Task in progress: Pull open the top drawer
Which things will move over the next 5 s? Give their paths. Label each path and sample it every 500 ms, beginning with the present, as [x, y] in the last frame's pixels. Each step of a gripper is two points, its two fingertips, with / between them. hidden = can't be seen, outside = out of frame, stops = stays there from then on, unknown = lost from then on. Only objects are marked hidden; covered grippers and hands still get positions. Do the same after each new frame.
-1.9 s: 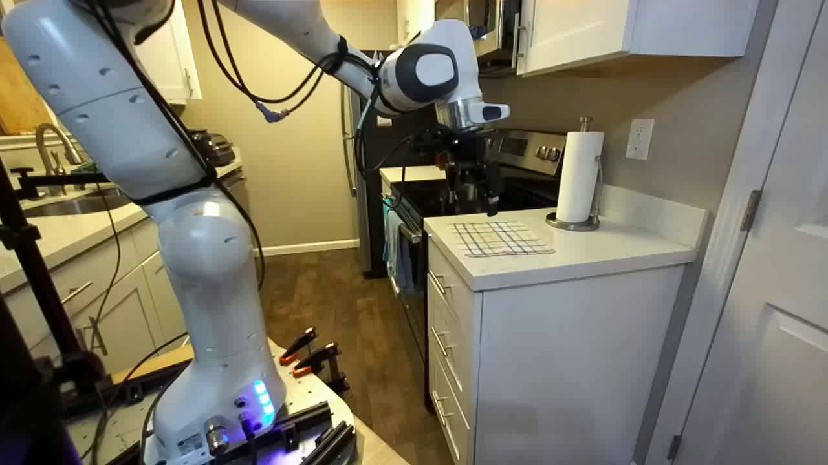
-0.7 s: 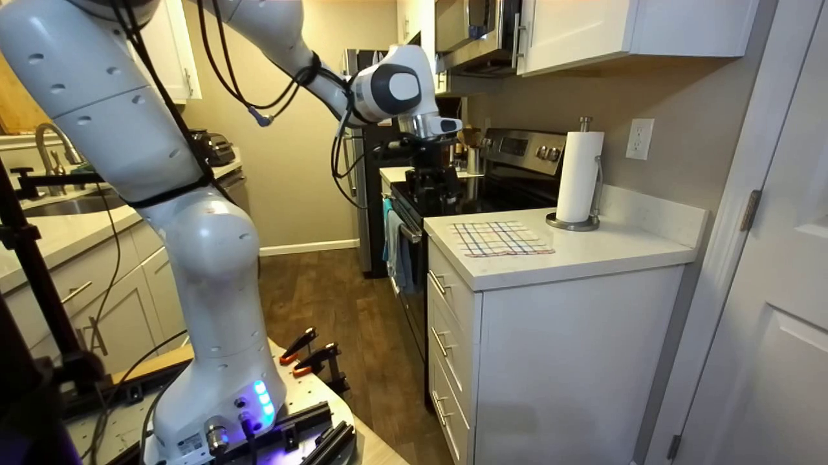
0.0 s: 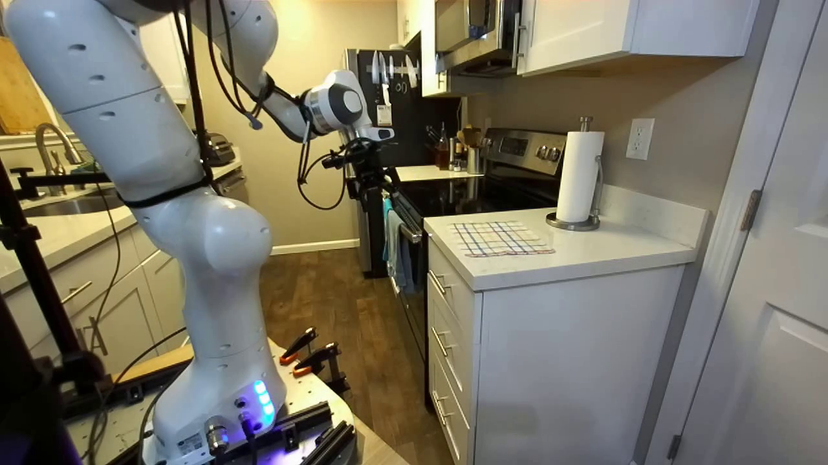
gripper: [395, 207]/[369, 212] [398, 216]/[372, 226] [410, 240]/[384, 249] [410, 241]/[383, 250] [419, 246]/[394, 257] [434, 261]/[411, 274] [435, 262]/[414, 277] [428, 266]/[407, 280] [407, 271]/[384, 284] [418, 265]/[394, 278] [420, 262]/[398, 275]

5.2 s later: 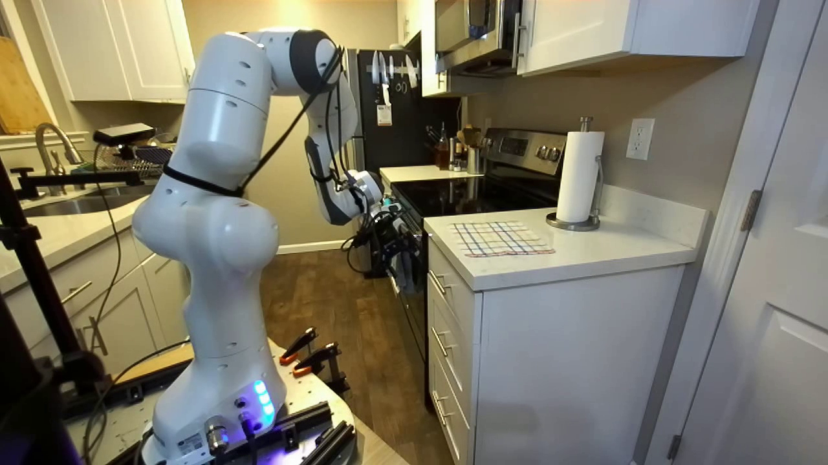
white drawer with metal handle: [474, 285] [474, 285] [474, 285] [474, 285] [474, 285] [474, 285] [472, 285] [469, 285] [459, 286] [443, 287] [426, 289]
gripper: [420, 264]/[398, 277] [434, 272]/[413, 288] [446, 284]/[426, 302] [444, 285]/[425, 303] [441, 283]/[421, 299] [440, 282]/[419, 297] [440, 282]/[417, 294] [436, 283]/[411, 293] [430, 284]/[405, 295] [417, 286]/[391, 295] [380, 290]/[353, 300]

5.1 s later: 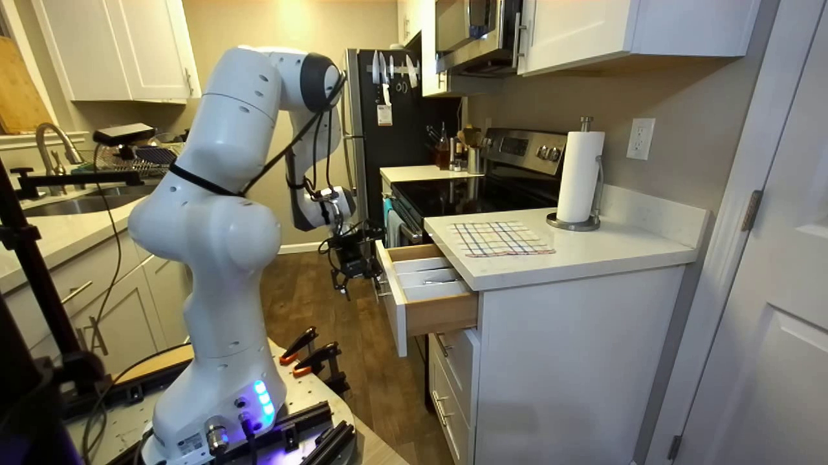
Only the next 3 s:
gripper: [379, 290]/[352, 301] [381, 289]/[355, 300] [381, 289]/[354, 300] [388, 272]/[366, 289] [389, 264]/[368, 280] [390, 261]/[366, 272] [388, 250]/[364, 260]

